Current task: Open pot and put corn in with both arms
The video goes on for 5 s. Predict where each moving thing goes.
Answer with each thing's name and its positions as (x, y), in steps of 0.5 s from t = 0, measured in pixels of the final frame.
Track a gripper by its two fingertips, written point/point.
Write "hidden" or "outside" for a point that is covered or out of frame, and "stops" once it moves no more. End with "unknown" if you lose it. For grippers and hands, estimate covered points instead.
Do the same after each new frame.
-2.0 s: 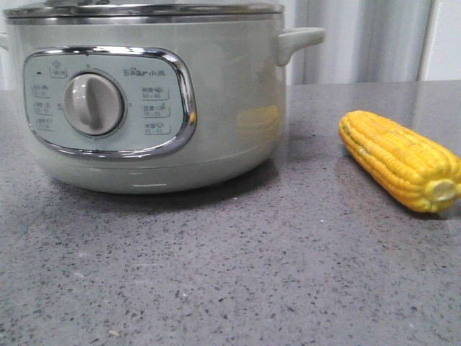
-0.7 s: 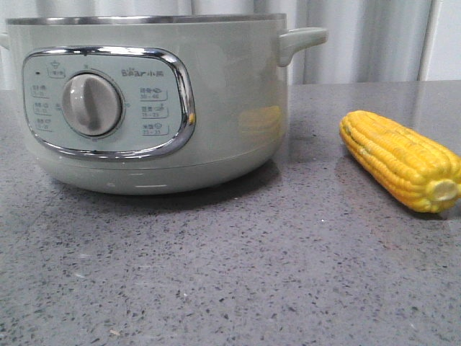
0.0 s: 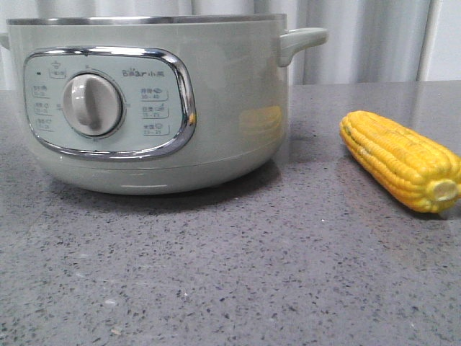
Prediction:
glass pot lid: hidden hidden (3, 133) (6, 144) (11, 159) stops
yellow corn cob: (402, 160) (402, 160) (402, 160) (402, 160) (402, 160) (402, 160) (402, 160) (402, 160) (409, 133) (419, 99) hidden
right black gripper: outside outside outside outside outside outside (447, 72)/(460, 71) (397, 119)/(453, 121) (396, 119)/(454, 117) (415, 99)/(459, 92) outside

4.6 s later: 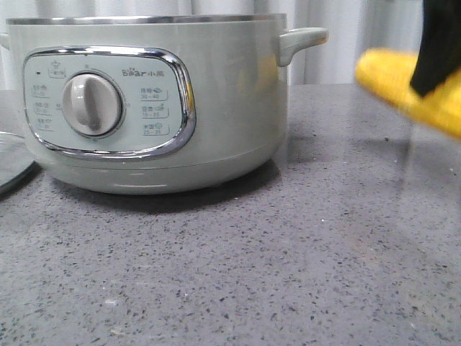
yellow corn cob: (421, 92) hidden (204, 4) (192, 6) hidden hidden hidden hidden hidden hidden hidden

